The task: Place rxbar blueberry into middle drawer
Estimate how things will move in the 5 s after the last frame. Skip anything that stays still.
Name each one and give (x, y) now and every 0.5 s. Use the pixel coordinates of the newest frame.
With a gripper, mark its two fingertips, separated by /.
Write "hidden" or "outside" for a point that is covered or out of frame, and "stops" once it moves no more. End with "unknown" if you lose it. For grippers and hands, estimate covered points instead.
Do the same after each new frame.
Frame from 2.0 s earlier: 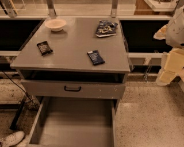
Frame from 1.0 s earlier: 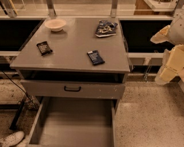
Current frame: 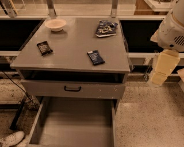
robot gripper: (153, 85)/(151, 40) (148, 81)/(146, 37) (135, 73)/(133, 31) (130, 73)/(128, 32) (117, 70)/(115, 35) (107, 68)/(105, 36) (106, 68)/(105, 36) (105, 71)/(104, 39) (102, 71)/(101, 41) (98, 71)/(98, 42) (94, 71)/(94, 42)

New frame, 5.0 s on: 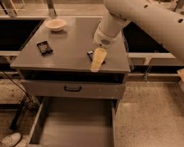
robot gripper: (94, 71)/(94, 42) (94, 74)/(93, 47) (98, 71)/(98, 44) (102, 68)/(103, 41) (102, 68)/(103, 43) (101, 68)/(101, 44) (99, 68)/(98, 45) (96, 70)/(94, 46) (95, 71)/(93, 47) (94, 69)/(93, 45) (93, 69)/(92, 45)

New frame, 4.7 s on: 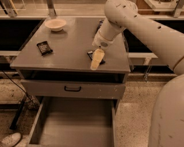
dark blue rxbar blueberry snack bar: (96, 58) (96, 58) (96, 58) (96, 58) (96, 58) (96, 59) (96, 59) (96, 60) (96, 60) (101, 59) (102, 58)
robot gripper: (93, 69)/(93, 45) (93, 69)/(92, 45) (93, 69)/(92, 45) (93, 69)/(92, 45) (93, 68)/(92, 45) (92, 67)/(90, 51) (91, 64)/(89, 53) (90, 63)/(88, 55) (90, 63)/(88, 55) (94, 57)/(93, 53) (97, 51)/(95, 48)

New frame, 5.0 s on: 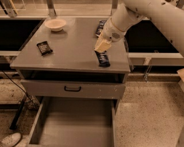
dark blue rxbar blueberry snack bar: (102, 58) (102, 57) (101, 56) (108, 55) (116, 61) (126, 70) (127, 75) (122, 81) (114, 93) (110, 97) (106, 100)
robot gripper: (97, 51)/(95, 48) (97, 50)/(95, 48) (97, 50)/(95, 47) (104, 48)/(102, 45) (113, 54)/(111, 50) (123, 63)/(121, 60) (125, 69)/(123, 66) (120, 75)/(118, 72) (112, 87)/(110, 84) (108, 91)/(106, 88) (103, 95)/(102, 92)

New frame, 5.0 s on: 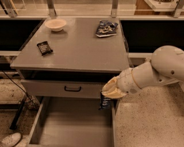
dark blue rxbar blueberry snack bar: (106, 100) (103, 104) (101, 107) (100, 110) (99, 112) (97, 121) (94, 122) (92, 123) (91, 124) (90, 126) (89, 128)
robot gripper: (103, 95)/(102, 92) (101, 98)/(99, 95) (98, 101)/(97, 99) (97, 105)/(96, 103) (97, 107)/(96, 104) (95, 116)/(94, 114) (92, 117)/(91, 115) (90, 118)/(89, 116) (90, 120)/(89, 118) (89, 122)/(88, 120) (88, 124)/(87, 122)

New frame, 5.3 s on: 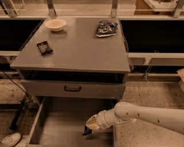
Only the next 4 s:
dark blue rxbar blueberry snack bar: (88, 129) (87, 130) (88, 132) (88, 133) (87, 134) (86, 137) stops
robot gripper: (87, 126)/(86, 124) (87, 127)/(86, 125) (87, 129)/(85, 126) (87, 129)/(85, 127) (85, 130)/(84, 128) (83, 131)/(81, 129) stops

